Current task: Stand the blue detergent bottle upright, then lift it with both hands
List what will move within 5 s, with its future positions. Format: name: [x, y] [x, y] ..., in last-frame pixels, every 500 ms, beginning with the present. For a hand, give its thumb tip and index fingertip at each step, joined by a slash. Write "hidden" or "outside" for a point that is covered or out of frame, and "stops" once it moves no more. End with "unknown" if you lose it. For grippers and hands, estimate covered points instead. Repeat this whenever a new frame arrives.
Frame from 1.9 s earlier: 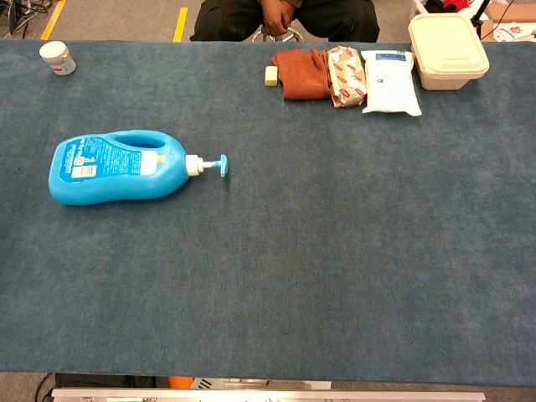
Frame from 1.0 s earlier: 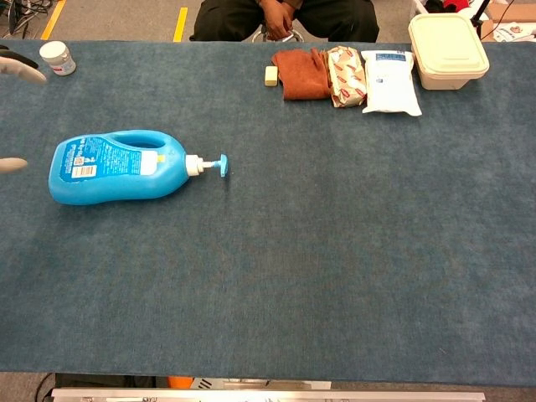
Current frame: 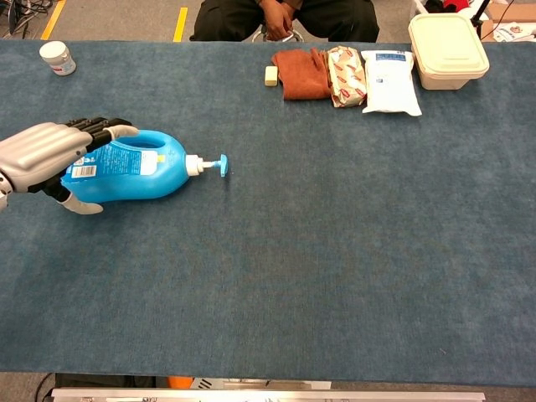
blue detergent bottle: [122, 167] [122, 167] [124, 157] [124, 154] [124, 154] [124, 154] [124, 154] [124, 154] [124, 155] [123, 152] [130, 148]
left robot hand: [102, 209]/[138, 132] [102, 200]/[136, 128] [80, 158]/[104, 88] [85, 166]/[115, 102] [124, 195]/[155, 153] [151, 206]/[176, 178] [163, 209]/[184, 187] [160, 210]/[179, 190] [159, 208]/[173, 189] [149, 189]/[166, 169] [146, 158]/[164, 130]

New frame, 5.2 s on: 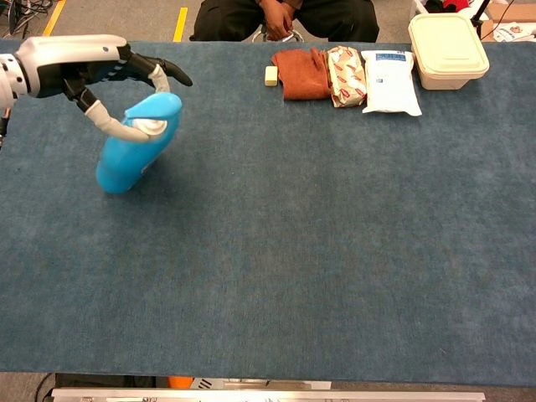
blue detergent bottle: [137, 146] [141, 129] [143, 126] [144, 127] [132, 125] [128, 126] [123, 127] [121, 128] [119, 129] [119, 133] [120, 135]
left robot hand: [148, 138]/[164, 105] [139, 101]/[156, 77] [127, 84]/[144, 64] [117, 77]/[134, 59] [109, 75]/[130, 57] [98, 71]/[128, 51] [87, 72]/[123, 48] [82, 70]/[125, 41] [77, 70]/[122, 39] [70, 77]/[119, 42] [55, 81]/[105, 42]

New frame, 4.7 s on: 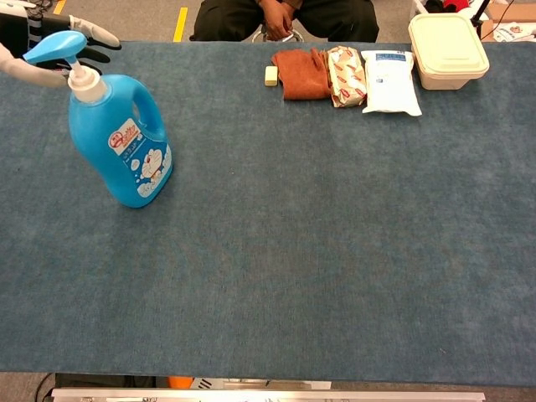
left robot hand: [67, 81]/[119, 44] [47, 81]/[96, 40] [21, 87]/[61, 39] [0, 96]/[29, 41] outside [0, 134]/[8, 68] [42, 156]/[52, 87] [79, 157]/[84, 90] [111, 156]/[110, 91] [137, 156]/[135, 92] [142, 137]/[136, 75]

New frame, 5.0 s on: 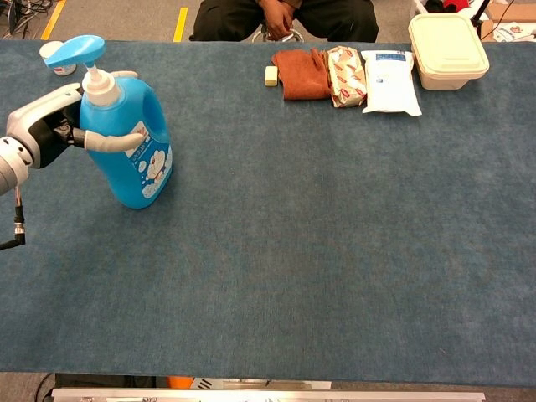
blue detergent bottle: [125, 136] [115, 134] [131, 144] [149, 151] [167, 140] [167, 109] [184, 88] [198, 65] [210, 53] [217, 53] [222, 54]
left robot hand: [144, 137]/[138, 75] [120, 139]/[110, 70] [127, 135]/[127, 70] [138, 128]/[146, 68] [154, 104]/[155, 52] [142, 67]/[142, 18] [151, 43]/[149, 2] [163, 15]/[159, 0] [176, 1]/[170, 0] [181, 1]/[176, 0] [186, 2]/[181, 0]
right robot hand: outside outside outside outside outside outside outside [455, 60]/[430, 13] [396, 23]/[369, 1] [332, 27]/[307, 0] [281, 31]/[261, 2]

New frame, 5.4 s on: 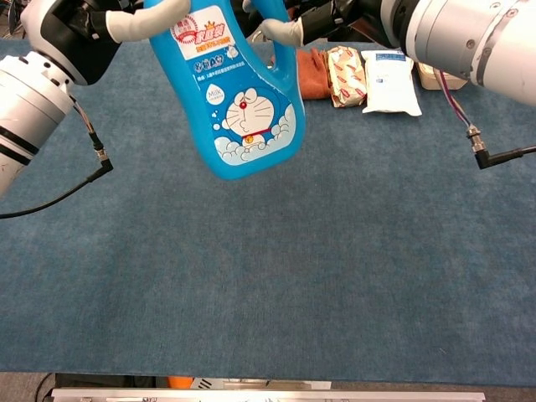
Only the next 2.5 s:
blue detergent bottle: [225, 55] [227, 56] [239, 60] [262, 66] [286, 62] [336, 61]
left robot hand: [189, 4]/[184, 0] [191, 5]/[186, 0] [190, 10]/[185, 0] [186, 15]/[181, 0] [167, 14]/[163, 0] [136, 62]/[132, 0]
right robot hand: [261, 26]/[246, 8] [263, 20]/[244, 13] [268, 19]/[253, 20] [280, 16]/[271, 29] [306, 9]/[294, 21] [362, 3]/[351, 16]

